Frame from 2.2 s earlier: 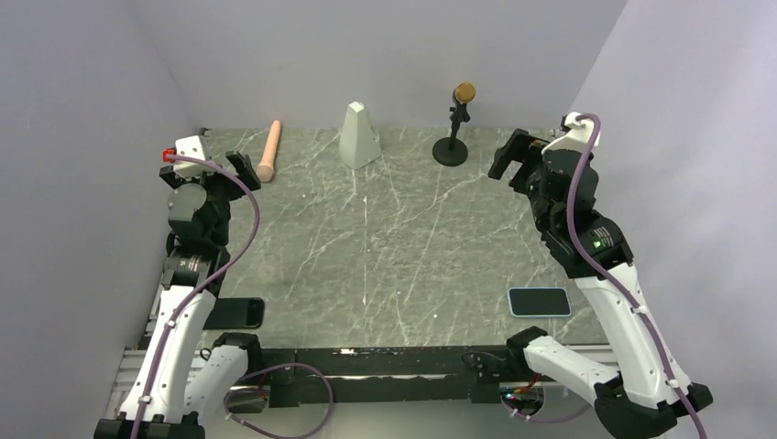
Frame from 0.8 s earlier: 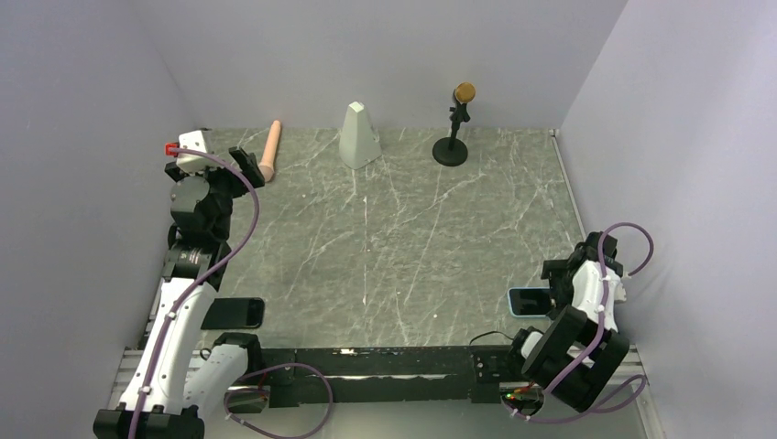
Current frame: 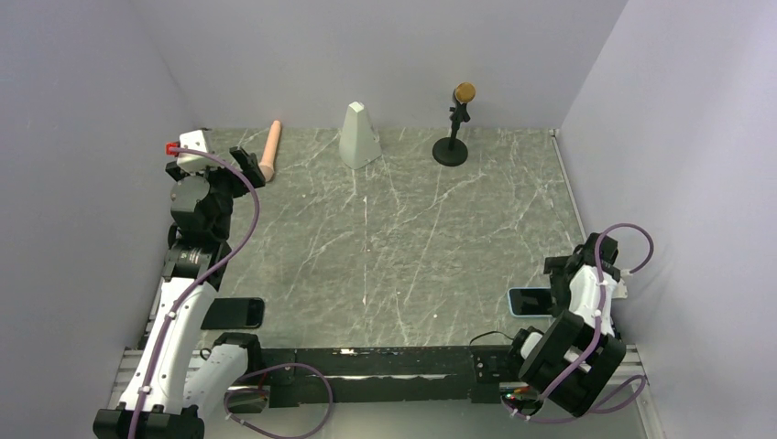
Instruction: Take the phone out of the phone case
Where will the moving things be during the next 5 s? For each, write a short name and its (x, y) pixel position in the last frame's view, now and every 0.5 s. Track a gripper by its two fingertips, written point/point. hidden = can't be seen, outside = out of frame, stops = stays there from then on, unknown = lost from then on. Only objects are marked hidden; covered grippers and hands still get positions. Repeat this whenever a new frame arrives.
phone in light blue case: (539, 302) (539, 302) (538, 298) (531, 287) (519, 276) (463, 256) (427, 229) (416, 216) (411, 211) (412, 212) (417, 213)
robot's left gripper: (211, 163)/(252, 154) (219, 164)/(260, 155) (220, 164)/(260, 156) (220, 165)/(260, 156) (225, 161)/(265, 154) (309, 162)/(336, 160) (363, 198)/(377, 196) (387, 213)/(398, 215) (393, 219)/(402, 222) (395, 224)/(397, 225) (404, 225)/(406, 226)
robot's right gripper: (548, 275)/(553, 310) (548, 284)/(552, 319) (540, 280)/(551, 314) (526, 266)/(541, 295) (525, 268)/(539, 290) (454, 235)/(479, 240) (419, 213)/(441, 225) (415, 195)/(433, 214) (408, 190)/(425, 210) (413, 195)/(439, 214) (455, 207)/(485, 213)

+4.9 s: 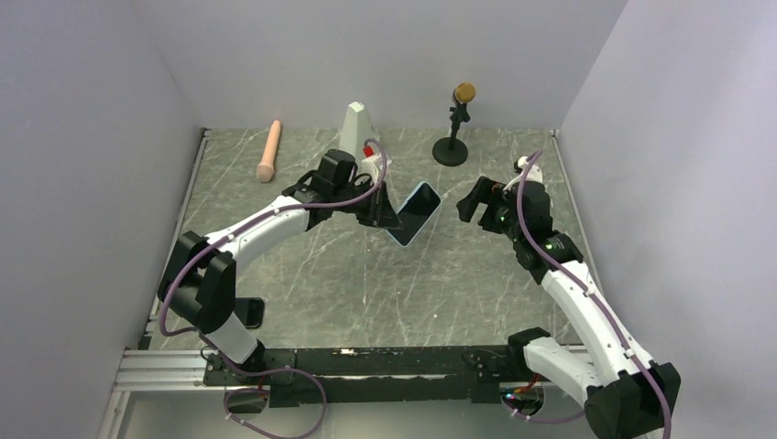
phone in light blue case: (414, 213) (426, 213) (430, 211) (429, 212) (428, 216) (427, 216) (413, 215) (400, 221) (397, 223) (400, 224) (404, 225)
robot's left gripper: (401, 226)/(403, 226) (411, 226)/(412, 227) (414, 225)/(414, 225) (414, 226)/(415, 227) (409, 221)/(414, 230) (354, 207)/(374, 214) (370, 239)/(381, 243) (370, 241)/(377, 245) (372, 247)/(374, 249) (380, 259)/(380, 261) (380, 253)/(380, 255)
robot's right gripper: (460, 203)/(492, 212) (438, 207)/(453, 209) (440, 206)/(444, 207) (443, 198)/(442, 198) (440, 202)/(440, 203) (439, 201)/(439, 202) (410, 205)/(409, 205) (408, 204)/(406, 205) (407, 205)/(406, 206) (408, 208)/(406, 208) (411, 201)/(409, 202)

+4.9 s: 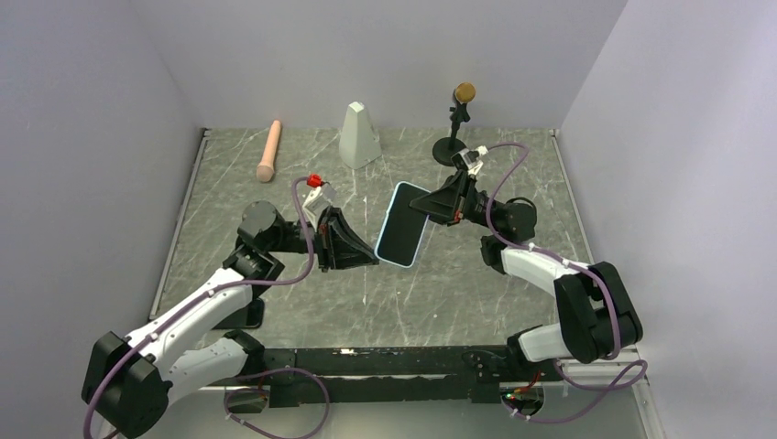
robot's left gripper: (379, 255)/(379, 258) (364, 242)/(369, 263) (366, 242)/(369, 248) (373, 243)/(373, 243) (375, 254)/(375, 255) (376, 257)/(376, 258) (374, 263)/(374, 264) (373, 236)/(373, 237) (363, 242)/(377, 258) (394, 243)/(396, 246) (393, 247)/(394, 248)
robot's right gripper: (410, 203)/(407, 205) (414, 205)/(411, 204) (407, 202)/(405, 201) (404, 198)/(403, 198) (400, 206)/(398, 206) (400, 206)/(397, 207) (392, 208)/(389, 210) (379, 226)/(378, 228) (392, 202)/(392, 204) (388, 206)/(389, 207) (390, 220)/(395, 218)

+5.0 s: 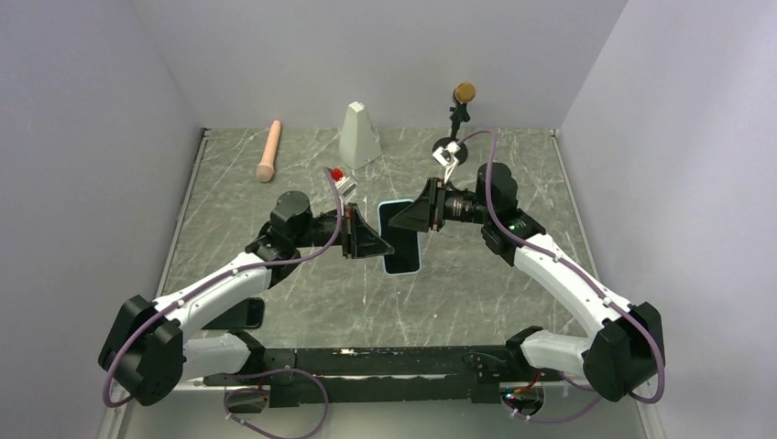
phone in light blue case: (399, 236) (391, 246) (398, 230) (403, 219) (401, 218) (398, 218) (390, 229) (386, 234) (396, 212) stops
robot's left gripper: (393, 248)/(393, 248) (382, 261)/(382, 262) (378, 247)/(380, 251) (366, 249)/(372, 256) (376, 243)/(378, 247) (379, 246)/(379, 246) (374, 256)/(374, 257) (376, 241)/(376, 243) (357, 238)/(365, 252) (378, 246)/(384, 251) (376, 244)/(380, 249)
robot's right gripper: (390, 221)/(395, 218) (390, 236)/(392, 232) (381, 231)/(382, 231) (401, 202)/(401, 203) (397, 204)/(397, 205) (394, 204)/(394, 204) (384, 210)/(383, 210) (375, 217)/(373, 219) (391, 196)/(391, 197) stops

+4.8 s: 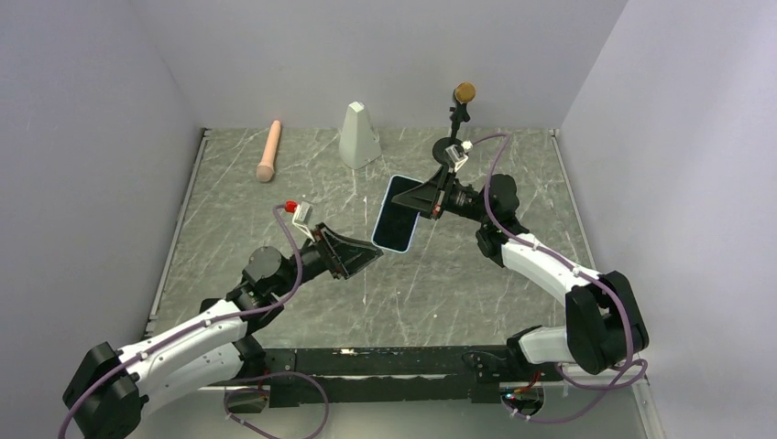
phone in light blue case: (397, 213) (398, 213) (397, 215) (398, 214) (401, 213) (405, 213) (404, 211) (395, 207) (392, 205) (390, 203) (386, 203)
robot's left gripper: (376, 245)/(381, 250) (378, 245)/(379, 247) (378, 242)/(380, 248) (378, 243)/(379, 246) (381, 245)/(381, 245) (383, 229)/(383, 229) (373, 243)/(375, 260) (379, 240)/(387, 251) (395, 240)/(399, 244) (398, 242)/(398, 242) (389, 239)/(390, 242)
robot's right gripper: (393, 198)/(393, 199) (393, 196)/(392, 197) (392, 198)/(391, 200) (391, 199)/(391, 201) (394, 199)/(393, 200) (390, 201)/(388, 204) (401, 191)/(399, 193) (394, 190)/(394, 191) (389, 188)/(390, 190) (388, 188)/(388, 189) (381, 187)/(380, 189)

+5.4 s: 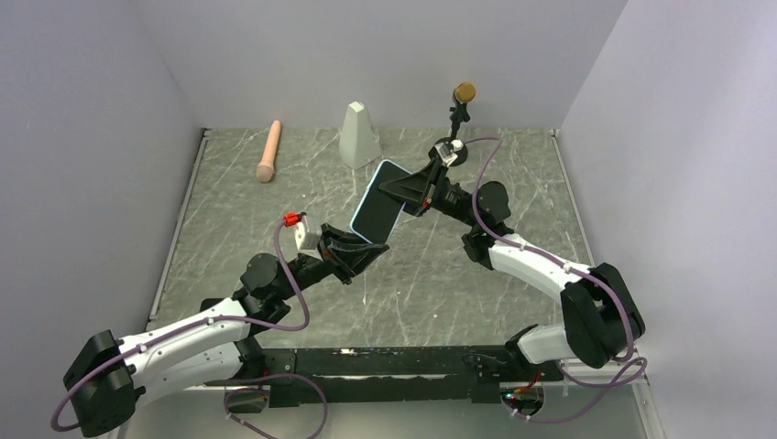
phone in light blue case: (381, 203) (380, 200) (384, 208) (392, 211) (392, 212) (390, 214) (389, 219) (387, 216) stops
robot's left gripper: (383, 236)/(385, 240) (376, 230)/(379, 235) (364, 246)/(384, 266) (360, 244)/(371, 258) (373, 241)/(376, 247) (379, 246)/(379, 247) (377, 261)/(376, 263) (373, 241)/(373, 242) (351, 254)/(352, 275) (370, 249)/(365, 257) (368, 246)/(363, 253)
robot's right gripper: (379, 186)/(377, 190) (381, 185)/(379, 189) (383, 200)/(382, 202) (390, 198)/(390, 199) (388, 201)/(388, 202) (387, 201)/(387, 201) (384, 212)/(382, 213) (378, 223)/(375, 225) (380, 200)/(380, 201) stops

